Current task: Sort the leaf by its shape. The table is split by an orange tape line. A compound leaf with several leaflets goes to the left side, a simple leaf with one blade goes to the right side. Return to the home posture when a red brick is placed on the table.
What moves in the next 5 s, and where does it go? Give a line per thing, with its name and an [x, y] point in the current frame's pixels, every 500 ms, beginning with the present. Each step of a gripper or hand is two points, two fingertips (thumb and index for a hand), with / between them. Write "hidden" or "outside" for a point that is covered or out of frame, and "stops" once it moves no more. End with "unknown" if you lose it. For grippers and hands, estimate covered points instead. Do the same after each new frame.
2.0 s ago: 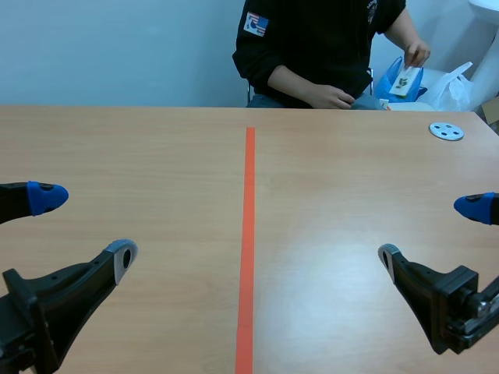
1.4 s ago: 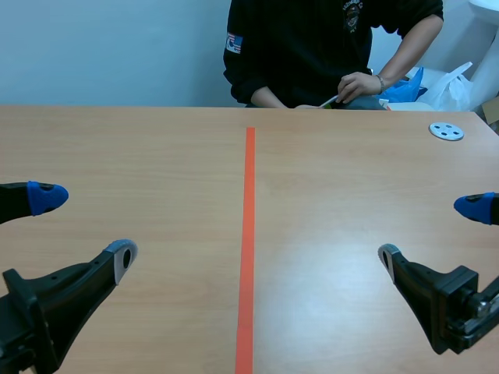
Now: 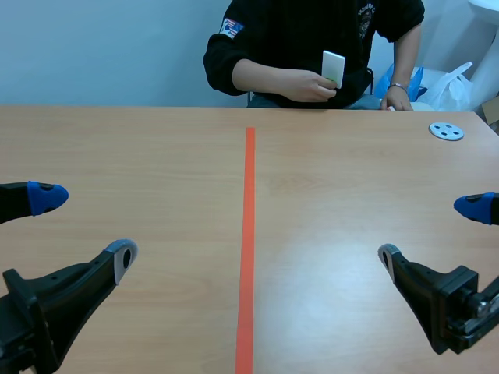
white card with leaflet sprig: [333, 69] [257, 204] [251, 228] [246, 252] [245, 256] [245, 256] [245, 256] [242, 260] [277, 243] [376, 187] [439, 179]
hand on the left: [334, 83]/[335, 87] [251, 206]/[228, 228] [262, 213]/[220, 229] [273, 221]/[212, 230] [288, 129]/[267, 131] [280, 110]/[272, 116] [281, 112]/[272, 121] [284, 112]/[275, 122] stops
hand on the right: [384, 108]/[398, 113] outside outside outside outside [444, 83]/[448, 87] [404, 104]/[411, 107] [394, 111]/[404, 115] [393, 111]/[404, 113] [392, 109]/[402, 110] [393, 108]/[402, 108]
robot's right gripper: [390, 248]/[460, 207] [390, 248]/[460, 207] [390, 248]/[460, 207] [390, 248]/[460, 207] [359, 260]/[418, 220] [294, 262]/[341, 217] [219, 287]/[265, 240] [222, 274]/[241, 254] [240, 258]/[242, 255] [339, 176]/[342, 174] [442, 167]/[445, 167]

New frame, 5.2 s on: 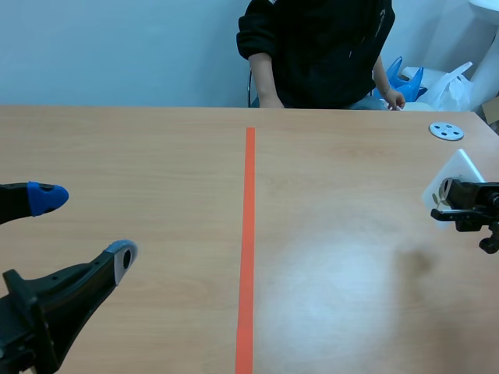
white card with leaflet sprig: [454, 188] [464, 202] [470, 218] stops
white card with fern leaf: hidden hidden [437, 99] [363, 110] [338, 109] [324, 79] [267, 134] [239, 184] [243, 187] stops
hand on the left: [286, 114]/[277, 123] [287, 114]/[279, 123] [288, 113]/[283, 123] [299, 111]/[294, 120] [316, 108]/[312, 115] [311, 87]/[309, 94] [275, 139]/[255, 147] [260, 165]/[233, 174] [269, 136]/[253, 145] [277, 112]/[269, 122] [277, 112]/[269, 122]
hand on the right: [394, 108]/[402, 108] [421, 93]/[430, 95] [432, 85]/[439, 89] [366, 105]/[364, 109] [340, 103]/[340, 109] [369, 108]/[376, 114] outside outside outside outside outside
robot's right gripper: [450, 182]/[453, 182] [469, 194]/[472, 194] [469, 208]/[485, 209] [460, 186]/outside [473, 183]/outside [407, 171]/[489, 126] [331, 218]/[403, 171] [334, 216]/[407, 170] [339, 214]/[402, 182] [311, 200]/[363, 181] [259, 182]/[309, 163]

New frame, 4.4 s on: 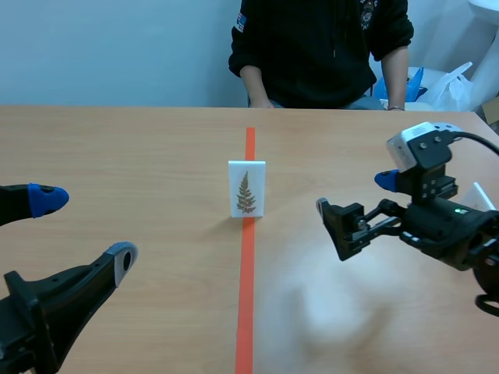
white card with fern leaf: [246, 189] [246, 189] [246, 189] [255, 180] [268, 166] [282, 152] [374, 155] [471, 187] [495, 229] [489, 242] [480, 238]
hand on the left: [277, 112]/[269, 122] [277, 112]/[269, 122] [277, 112]/[269, 122] [276, 112]/[269, 122] [275, 111]/[268, 121] [275, 111]/[268, 121] [286, 111]/[277, 120] [290, 109]/[281, 117] stops
hand on the right: outside outside outside outside outside [424, 91]/[429, 100] outside [377, 100]/[382, 104] [385, 85]/[391, 87] [388, 103]/[394, 105] [391, 107]/[397, 109]
robot's right gripper: [322, 202]/[376, 180] [270, 183]/[320, 165] [229, 184]/[274, 164] [233, 186]/[255, 173] [242, 183]/[245, 181] [262, 153]/[266, 151] [372, 137]/[377, 136] [494, 166]/outside outside outside [491, 228]/[496, 229]

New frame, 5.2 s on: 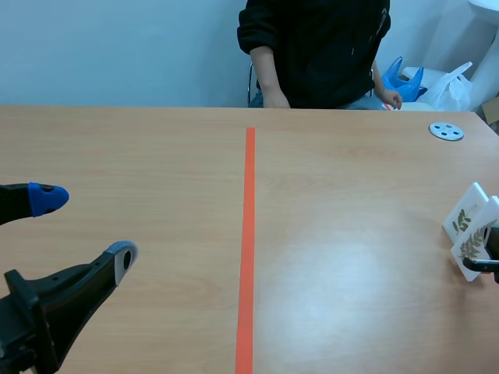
white card with lobed leaf: hidden hidden [426, 97] [430, 108] hidden hidden [309, 122] [277, 220] [246, 319] stops
hand on the left: [291, 109]/[281, 116] [296, 108]/[287, 111] [300, 109]/[293, 118] [298, 110]/[292, 118] [298, 110]/[292, 118] [302, 109]/[295, 114] [302, 126]/[290, 129] [284, 219]/[249, 224] [265, 312]/[207, 319] [275, 219]/[240, 223] [284, 125]/[272, 126]
hand on the right: [393, 107]/[398, 108] [399, 111]/[412, 115] [425, 91]/[436, 87] [428, 104]/[437, 109] [338, 108]/[335, 112] [343, 107]/[340, 111] [347, 107]/[343, 111] outside outside outside outside
robot's left gripper: [67, 202]/[128, 243] [67, 202]/[128, 243] [67, 202]/[128, 243] [67, 202]/[128, 243] [67, 202]/[128, 243] [67, 202]/[129, 242] [67, 204]/[130, 242] [68, 206]/[130, 245] [69, 213]/[131, 252] [81, 233]/[136, 285] [117, 271]/[160, 324]
robot's right gripper: [490, 229]/[496, 229] [490, 233]/[496, 233] [474, 227]/outside [494, 180]/outside [448, 174]/outside [322, 210]/[394, 175] [324, 222]/[395, 189] [350, 238]/[423, 203] [350, 234]/[423, 199] stops

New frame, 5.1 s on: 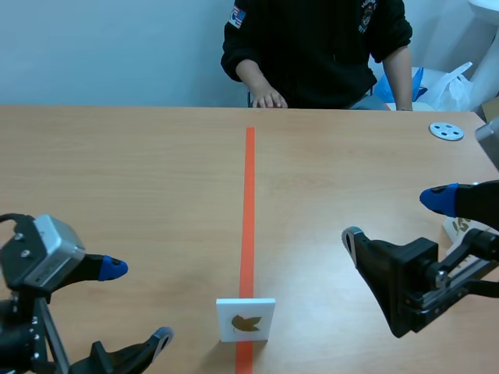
white card with lobed leaf: [246, 319] [246, 319] [246, 319] [246, 320] [248, 319] [214, 210] [122, 180] [58, 187] [36, 218] [43, 220] [46, 221]
hand on the left: [286, 107]/[278, 107] [284, 108]/[277, 112] [283, 109]/[275, 117] [282, 109]/[274, 118] stops
hand on the right: outside outside outside outside outside outside [403, 90]/[409, 91] [406, 101]/[415, 103] [419, 112]/[433, 114] [436, 110]/[446, 111] [424, 107]/[430, 109]
robot's left gripper: [128, 275]/[169, 329] [190, 287]/[225, 346] [223, 299]/[249, 341] [238, 319]/[243, 328] [244, 323]/[244, 324] [220, 220]/[220, 220] [112, 169]/[113, 169] [55, 202]/[55, 202] [35, 223]/[36, 223] [29, 224]/[49, 222] [22, 182]/[79, 187]
robot's right gripper: [350, 234]/[423, 199] [366, 227]/[441, 191] [371, 224]/[447, 188] [371, 223]/[447, 187] [371, 220]/[447, 184] [371, 220]/[447, 184] [379, 213]/[457, 178] stops

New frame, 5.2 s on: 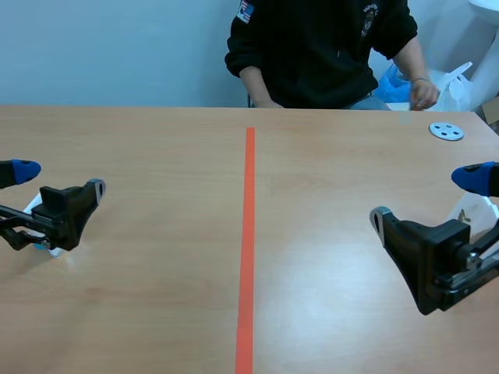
white card with round leaf: [406, 113] hidden hidden hidden [243, 202] [244, 223] [244, 227] stops
hand on the left: [285, 110]/[278, 119] [294, 109]/[287, 118] [284, 139]/[259, 152] [275, 168]/[232, 186] [265, 198]/[204, 221] [272, 193]/[208, 210] [283, 162]/[215, 171] [284, 111]/[275, 120] stops
hand on the right: [412, 105]/[416, 109] [327, 103]/[324, 108] outside outside outside outside outside outside outside outside outside
robot's left gripper: [39, 172]/[97, 183] [98, 213]/[154, 247] [100, 226]/[157, 262] [71, 204]/[130, 234] [71, 204]/[129, 232] [71, 204]/[129, 232] [71, 204]/[129, 232] [72, 202]/[131, 235] [107, 212]/[158, 247] [164, 221]/[209, 254] [216, 218]/[258, 253]
robot's right gripper: [379, 212]/[457, 176] [401, 205]/[481, 170] stops

